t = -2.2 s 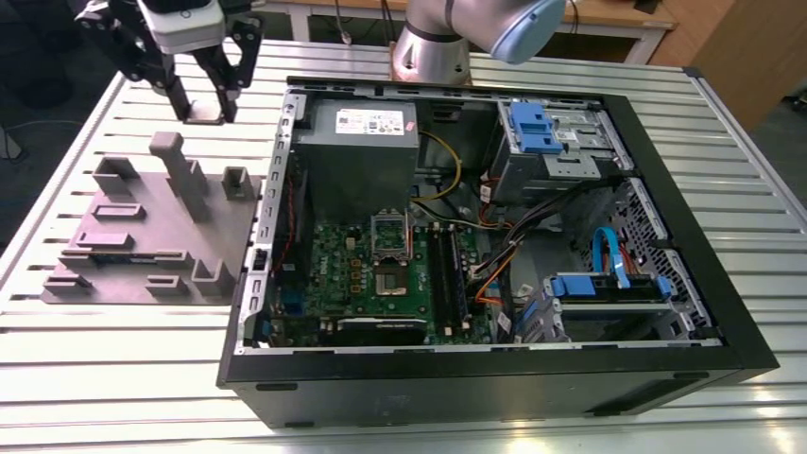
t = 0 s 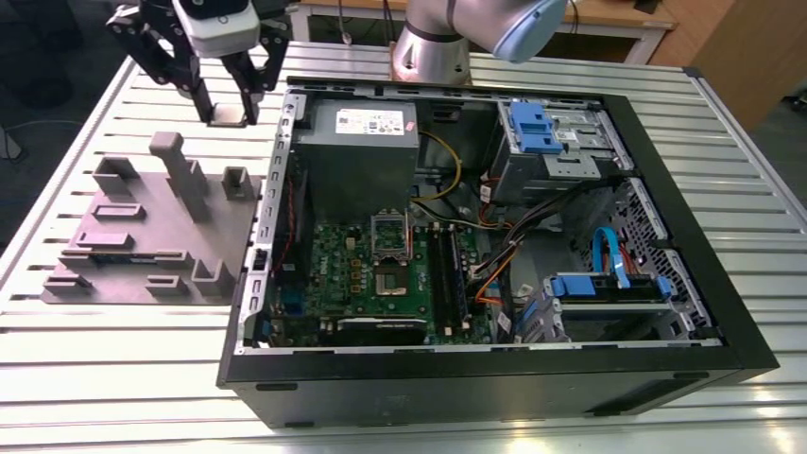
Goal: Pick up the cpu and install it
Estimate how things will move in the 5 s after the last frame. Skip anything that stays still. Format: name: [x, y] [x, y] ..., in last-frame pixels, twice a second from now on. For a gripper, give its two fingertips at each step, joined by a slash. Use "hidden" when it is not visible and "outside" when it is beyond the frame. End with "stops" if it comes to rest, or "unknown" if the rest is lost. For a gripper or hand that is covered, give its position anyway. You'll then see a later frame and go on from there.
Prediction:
square silver CPU chip: [228, 115] [233, 116] [237, 117] [242, 117] [246, 117] [249, 119] [251, 125] [256, 128] [267, 130] [275, 130] [284, 131]
gripper: [253, 125]/[213, 124] [258, 126]/[218, 125] [263, 127]/[223, 125] [267, 127]/[228, 126] [271, 128]/[232, 126] [274, 130]/[234, 128] [276, 135]/[236, 134] [279, 139]/[239, 138] [290, 140]/[250, 139] [301, 141]/[262, 139] [310, 141]/[271, 140]

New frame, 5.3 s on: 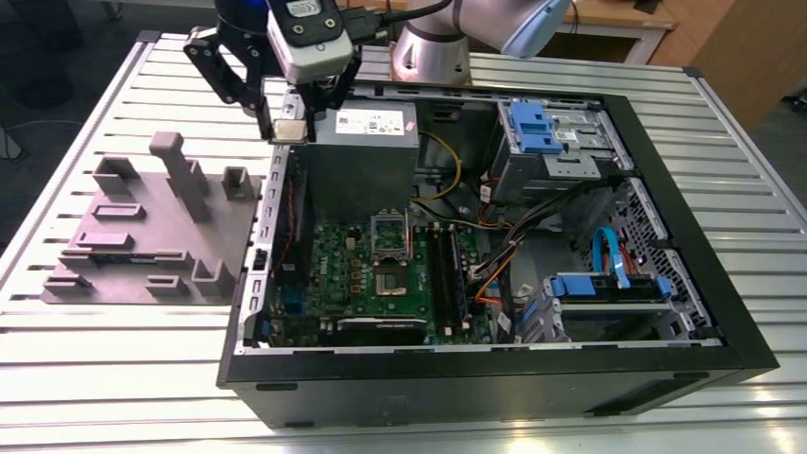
square silver CPU chip: [289, 131] [290, 131] [293, 131] [296, 131] [301, 131] [307, 131] [311, 131] [311, 135] [316, 137] [323, 139] [329, 139]
gripper: [313, 141]/[273, 140] [315, 141]/[276, 140] [316, 141]/[277, 140] [319, 141]/[279, 140] [325, 142]/[286, 140] [332, 142]/[293, 140] [335, 142]/[296, 141] [335, 145]/[296, 144] [337, 148]/[297, 147] [346, 148]/[307, 147] [358, 148]/[318, 147]

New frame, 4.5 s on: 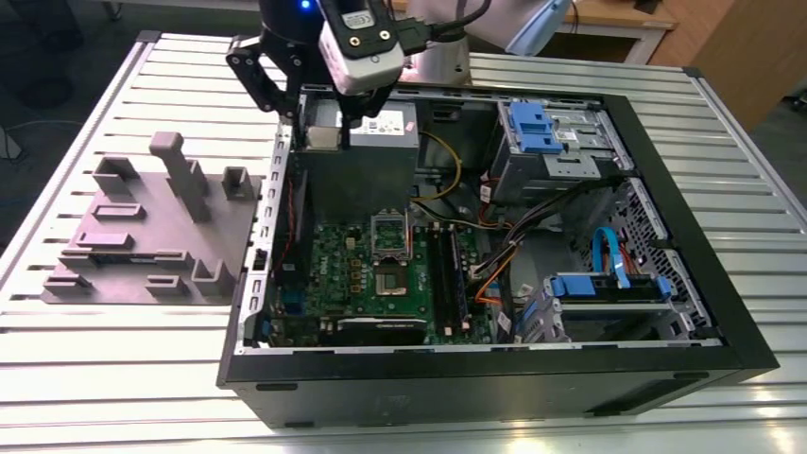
square silver CPU chip: [323, 139] [329, 139] [335, 139] [342, 139] [346, 139] [348, 141] [350, 143] [352, 145] [355, 146] stops
gripper: [346, 148]/[307, 147] [358, 148]/[318, 147] [365, 148]/[327, 147] [368, 148]/[329, 147] [368, 148]/[330, 147] [369, 148]/[330, 147] [369, 152]/[329, 151] [376, 155]/[336, 154] [385, 155]/[346, 154] stops

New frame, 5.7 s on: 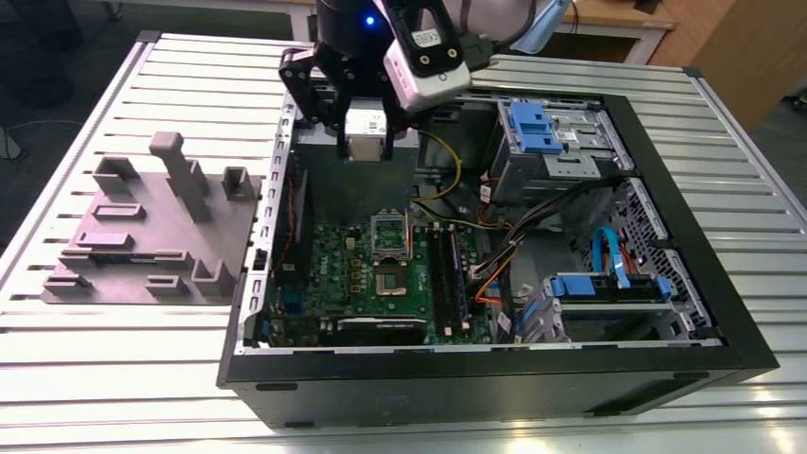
square silver CPU chip: [364, 149] [364, 151] [364, 152] [364, 154] [364, 156] [364, 158] [364, 160] stops
gripper: [387, 158]/[348, 157] [387, 160]/[349, 159] [387, 161]/[349, 160] [387, 163]/[349, 162] [387, 165]/[349, 164] [387, 167]/[349, 166] [387, 169]/[349, 167] stops

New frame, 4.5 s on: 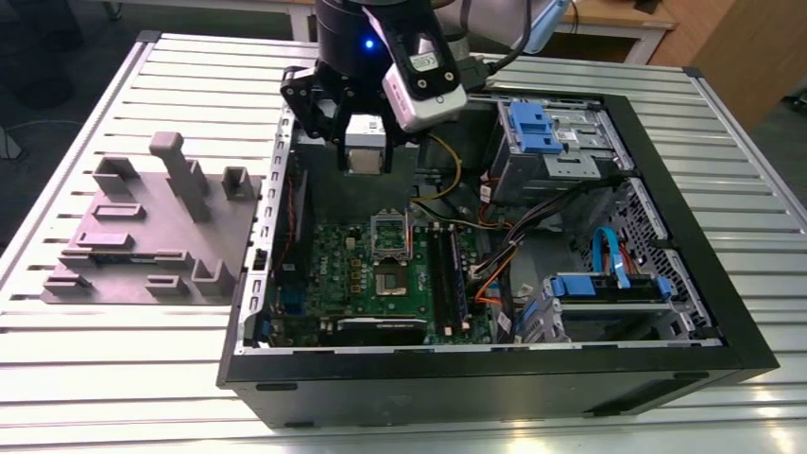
square silver CPU chip: [364, 161] [364, 165] [364, 170] [366, 177] [372, 186] [378, 194] [383, 201] [390, 209] [393, 215] stops
gripper: [387, 170]/[349, 169] [387, 174]/[349, 173] [388, 178]/[350, 177] [388, 186]/[350, 186] [396, 196]/[358, 195] [402, 202]/[365, 201] [406, 210]/[369, 209] [412, 219]/[376, 218] stops

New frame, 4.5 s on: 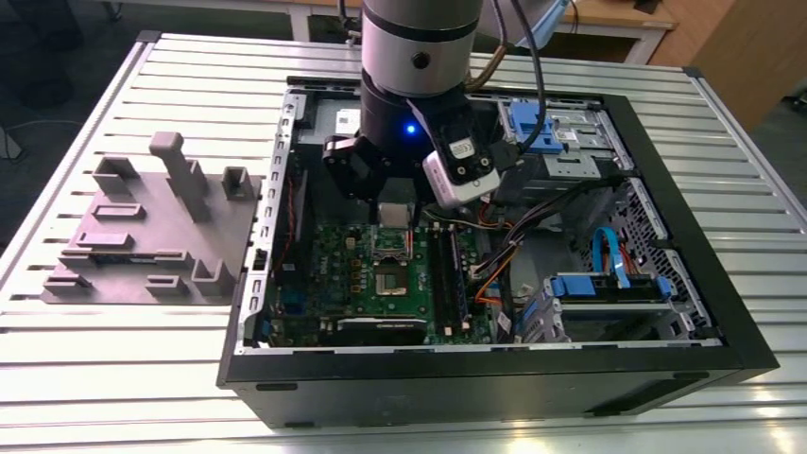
square silver CPU chip: [393, 216] [393, 216] [393, 217] [393, 219] [393, 226] [393, 231] [392, 237] [392, 243] stops
gripper: [416, 223]/[380, 222] [416, 223]/[380, 222] [416, 223]/[380, 223] [416, 229]/[380, 228] [416, 234]/[380, 234] [415, 239]/[380, 238] [415, 245]/[380, 245] [414, 250]/[380, 250] stops

